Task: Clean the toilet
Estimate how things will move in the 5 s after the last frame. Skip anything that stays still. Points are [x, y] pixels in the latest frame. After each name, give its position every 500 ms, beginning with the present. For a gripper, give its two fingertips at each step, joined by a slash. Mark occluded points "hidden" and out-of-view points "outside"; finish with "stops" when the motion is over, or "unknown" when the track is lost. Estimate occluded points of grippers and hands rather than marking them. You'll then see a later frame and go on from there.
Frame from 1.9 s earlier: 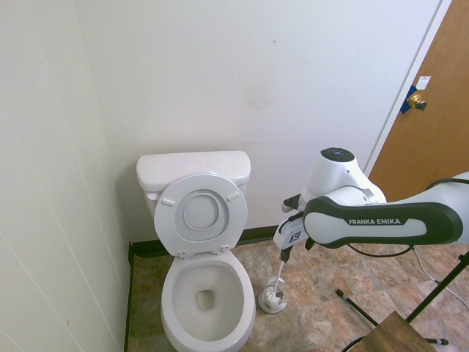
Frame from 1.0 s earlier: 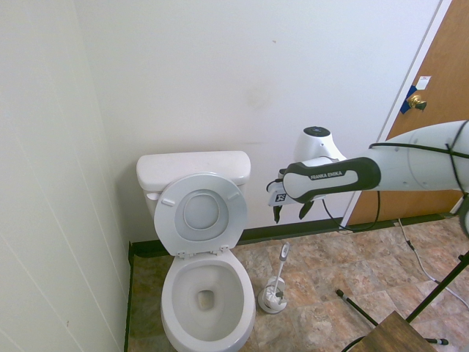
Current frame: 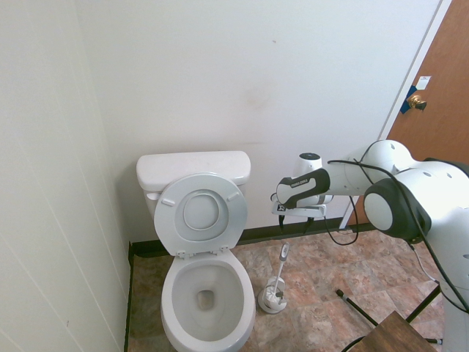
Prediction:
robot gripper: [282, 231]/[304, 232] [280, 235]/[302, 238] [279, 240]/[300, 243] [277, 244]/[298, 247] [277, 247]/[297, 250] [277, 250]/[296, 252] [278, 252]/[294, 254] [280, 252]/[289, 253] [282, 252]/[289, 253] [282, 253]/[288, 255] [286, 258]/[294, 260]

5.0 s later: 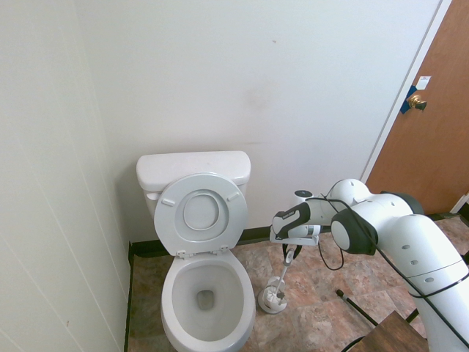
white toilet brush: [280, 282] [282, 285] [291, 280] [300, 274] [296, 269] [283, 269] [255, 278] [225, 281] [212, 286] [206, 295] [200, 298]
robot gripper: [286, 258]/[294, 260] [291, 265]/[299, 267] [302, 259]/[310, 260] [311, 250]/[320, 251] [309, 241]/[318, 242] [296, 238]/[305, 239] [264, 245]/[272, 244] [228, 251]/[236, 250] [208, 260]/[217, 258] [199, 271]/[207, 268] [192, 275]/[200, 272]

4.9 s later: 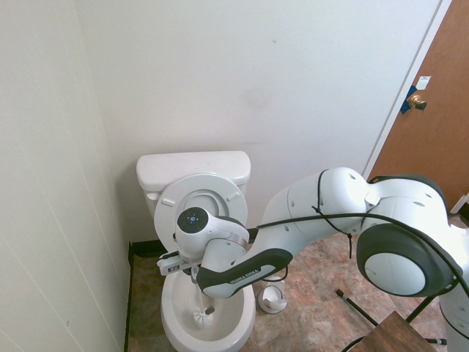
white toilet brush: [201, 301] [198, 292] [195, 283] [192, 275] [194, 271] [196, 268] [207, 270] [215, 274] [214, 281] [203, 290] [188, 294]
robot gripper: [193, 277]/[201, 274] [189, 268]/[198, 265] [186, 259]/[194, 256] [183, 250]/[191, 248] [186, 249]/[194, 246] [188, 247]/[196, 244] [200, 247]/[208, 244] [211, 251]/[218, 248] [210, 262]/[217, 259] [194, 274]/[202, 270] [177, 274]/[185, 271]

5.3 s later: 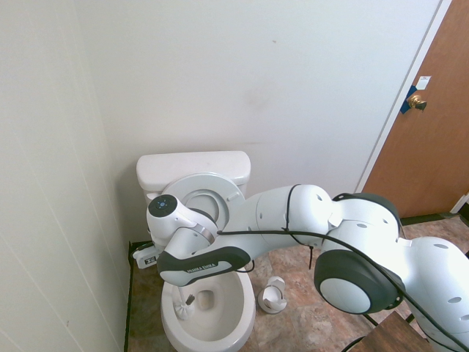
white toilet brush: [180, 292] [197, 274] [229, 252] [265, 243] [281, 245] [289, 246] [287, 261] [283, 269] [281, 272] [280, 275] [279, 277]
robot gripper: [170, 270]/[178, 267] [191, 246]/[199, 243] [232, 222]/[240, 221] [273, 213]/[282, 213] [289, 215]/[297, 216] [294, 217]/[302, 217] [288, 231]/[295, 232] [283, 240]/[291, 241] [281, 243]/[288, 244] [278, 247]/[286, 247] [276, 249]/[284, 249]

